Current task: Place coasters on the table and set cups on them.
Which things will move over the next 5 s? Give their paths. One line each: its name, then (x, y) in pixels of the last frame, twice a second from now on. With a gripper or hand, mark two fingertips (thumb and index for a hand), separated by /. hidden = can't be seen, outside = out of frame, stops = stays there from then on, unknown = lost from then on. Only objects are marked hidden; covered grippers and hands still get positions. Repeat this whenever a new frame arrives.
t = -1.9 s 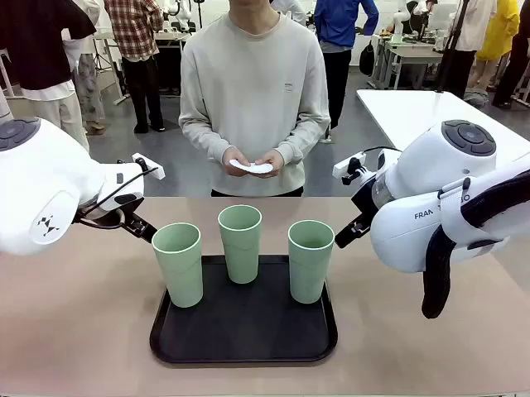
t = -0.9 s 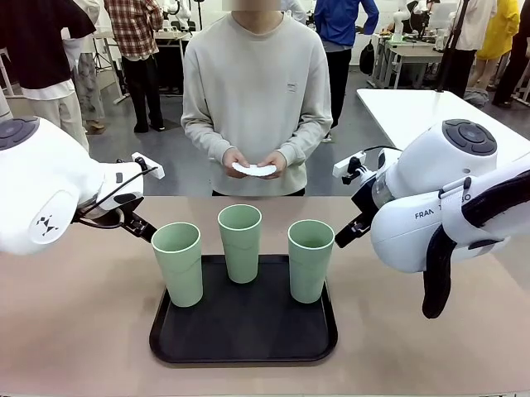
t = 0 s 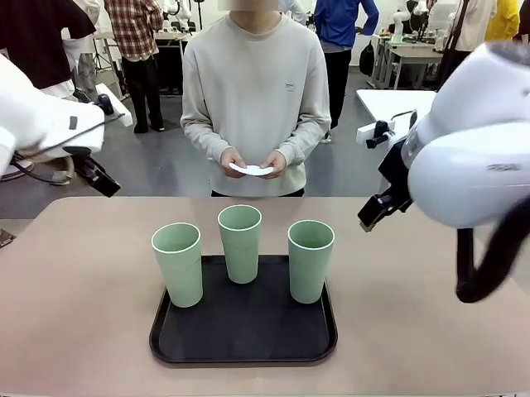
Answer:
white scalloped coaster: (258, 170) (259, 170) (259, 169) (259, 168) (259, 168) (260, 169) (258, 169) (317, 190) (391, 223) (406, 233) (407, 234)
white scalloped coaster: (250, 170) (250, 170) (250, 169) (250, 168) (250, 168) (251, 168) (249, 169) (244, 163) (242, 163) (244, 163) (240, 164)
white scalloped coaster: (243, 169) (243, 168) (243, 167) (243, 167) (243, 167) (243, 167) (242, 167) (235, 161) stops
hand on the left: (246, 167)/(246, 174) (246, 166)/(248, 173) (246, 165)/(248, 172) (246, 165)/(247, 171) (245, 165)/(247, 171) (245, 165)/(247, 172) (242, 165)/(246, 173) (232, 158)/(243, 166) (231, 158)/(241, 166) (232, 158)/(243, 166) (227, 159)/(238, 167)
hand on the right: (261, 166)/(260, 175) (263, 166)/(261, 175) (263, 165)/(261, 173) (263, 165)/(260, 173) (264, 165)/(260, 173) (264, 166)/(262, 174) (265, 166)/(258, 173) (326, 187)/(327, 192) (391, 219)/(398, 213) (345, 194)/(351, 198) (262, 166)/(259, 173)
robot's left gripper: (116, 190)/(88, 161) (92, 238)/(71, 209) (105, 217)/(84, 205) (47, 169)/(50, 201) (5, 154)/(9, 199) (13, 164)/(9, 209) stops
robot's right gripper: (398, 208)/(364, 226) (440, 233)/(398, 255) (433, 222)/(395, 223) (490, 210)/(487, 166) (528, 237)/outside outside stops

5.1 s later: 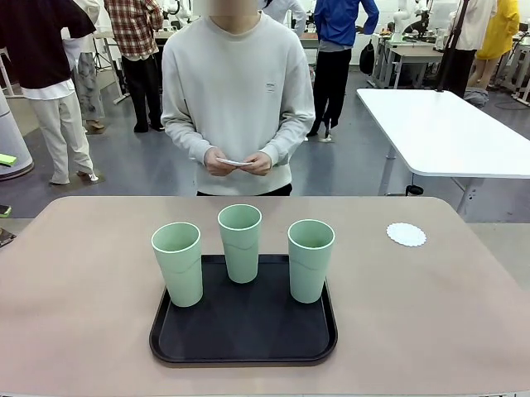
white scalloped coaster: (238, 164) (233, 165) (238, 166) (248, 166) (250, 166) (252, 166) stops
white scalloped coaster: (230, 162) (225, 164) (230, 165) (239, 166) (241, 166) stops
hand on the left: (226, 160)/(236, 167) (221, 162)/(230, 169) (227, 163)/(235, 169) (238, 165)/(242, 171) (240, 165)/(244, 171) stops
hand on the right: (244, 161)/(239, 168) (238, 163)/(232, 169) (243, 163)/(238, 169) (253, 164)/(249, 170) (255, 164)/(253, 170) (258, 165)/(256, 170) stops
robot's right gripper: outside outside outside (469, 212)/(442, 197) (403, 217)/(382, 236) (397, 213)/(377, 232) (387, 200)/(377, 226) (369, 243)/(382, 270) (362, 249)/(374, 272) (359, 247)/(369, 269) (349, 247)/(362, 271)

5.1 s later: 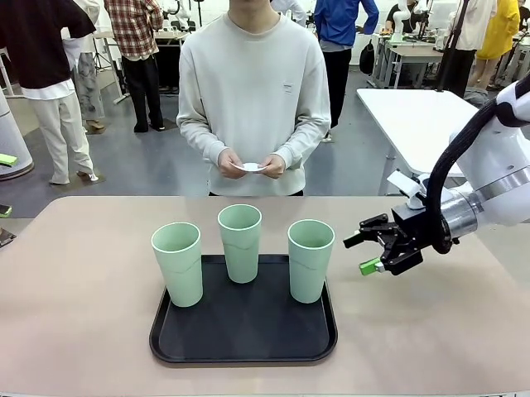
green cup: (310, 261) (310, 261) (310, 261) (310, 261) (310, 261) (310, 261) (309, 261) (325, 236) (346, 205) (390, 162) (450, 123)
robot's right gripper: (344, 245)/(359, 269) (332, 237)/(345, 260) (319, 242)/(334, 267) (315, 247)/(330, 274) (307, 251)/(322, 278) (300, 259)/(316, 286) (297, 273)/(300, 278) (306, 242)/(318, 264) (342, 192)/(351, 211) (366, 172)/(373, 190) (445, 126)/(445, 141)

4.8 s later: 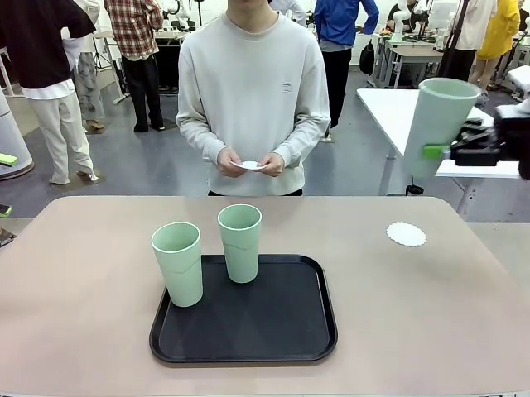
green cup: (438, 126) (468, 118) (467, 118) (467, 118) (443, 152) (425, 183) (423, 186) (421, 190) (415, 197) (416, 201) (416, 203)
robot's right gripper: (422, 134)/(424, 150) (456, 128)/(452, 138) (456, 128)/(452, 136) (456, 129)/(452, 137) (433, 160)/(430, 171) (415, 189)/(415, 201) (413, 192)/(414, 204) (412, 193)/(413, 206) (404, 201)/(406, 216) (407, 203)/(409, 219) (406, 207)/(407, 222)

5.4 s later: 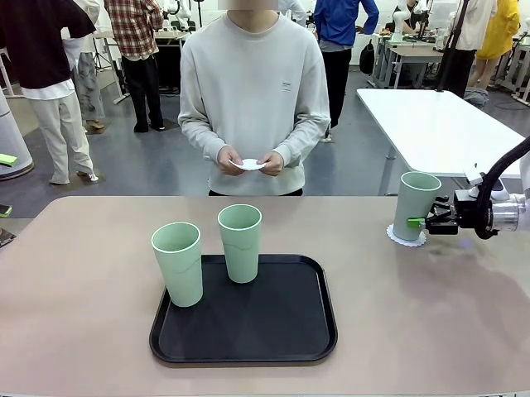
robot's right gripper: (406, 207)/(408, 223) (406, 206)/(409, 223) (406, 206)/(409, 222) (408, 208)/(412, 223) (412, 209)/(416, 224) (418, 207)/(422, 222) (427, 206)/(432, 221) (476, 190)/(469, 202) (479, 163)/(463, 168) (494, 160)/(467, 168) (494, 171)/(466, 180)

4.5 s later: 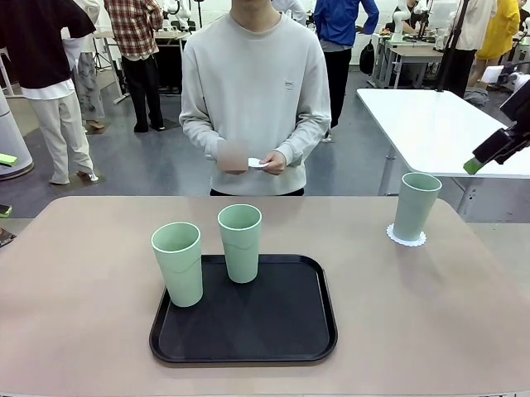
white scalloped coaster: (256, 163) (255, 163) (257, 162) (255, 162) (253, 162) (253, 162) (253, 162) (252, 171) (251, 193) (250, 215) (249, 224)
white scalloped coaster: (245, 164) (245, 163) (248, 162) (246, 162) (244, 162) (244, 162) (244, 162) (243, 160) (240, 155) (238, 151) (236, 155)
hand on the left: (243, 162)/(247, 170) (243, 161)/(248, 169) (245, 160)/(250, 168) (243, 160)/(248, 167) (241, 160)/(246, 167) (240, 160)/(246, 167) (240, 160)/(245, 168) (238, 158)/(245, 166) (234, 153)/(244, 161) (231, 148)/(243, 156) (229, 153)/(239, 160)
hand on the right: (260, 162)/(260, 169) (260, 161)/(260, 169) (263, 160)/(263, 168) (261, 160)/(261, 167) (260, 160)/(260, 167) (261, 160)/(258, 167) (263, 160)/(257, 167) (262, 162)/(256, 169) (258, 167)/(255, 175) (254, 173)/(255, 181) (246, 168)/(246, 175)
robot's right gripper: (494, 160)/(467, 168) (494, 171)/(466, 180) (495, 168)/(467, 176) (494, 168)/(467, 176) (521, 184)/(505, 174) outside outside outside stops

